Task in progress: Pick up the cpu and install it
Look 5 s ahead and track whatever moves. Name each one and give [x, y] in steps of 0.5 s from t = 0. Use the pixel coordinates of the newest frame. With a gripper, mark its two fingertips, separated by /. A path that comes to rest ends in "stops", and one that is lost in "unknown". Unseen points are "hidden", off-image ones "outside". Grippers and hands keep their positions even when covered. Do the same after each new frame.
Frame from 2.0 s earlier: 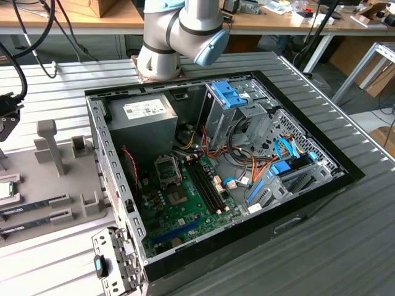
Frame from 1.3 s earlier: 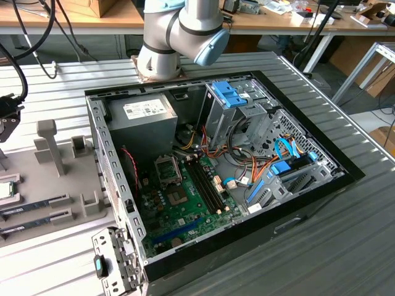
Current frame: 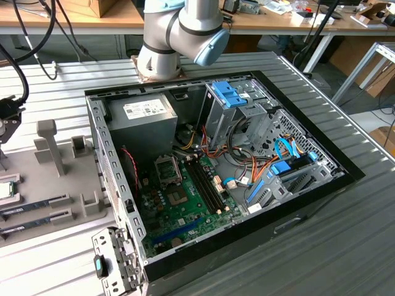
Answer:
gripper: outside outside outside outside outside outside [7, 158]/outside [11, 156]/outside stops

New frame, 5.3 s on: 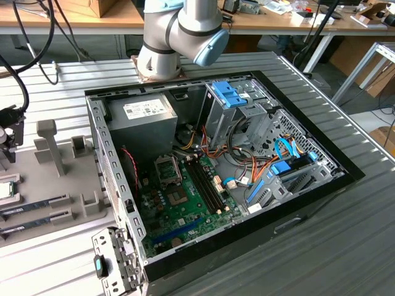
gripper: [11, 159]/outside [12, 160]/outside [13, 161]/outside [12, 162]/outside [12, 163]/outside [11, 164]/outside [11, 164]/outside stops

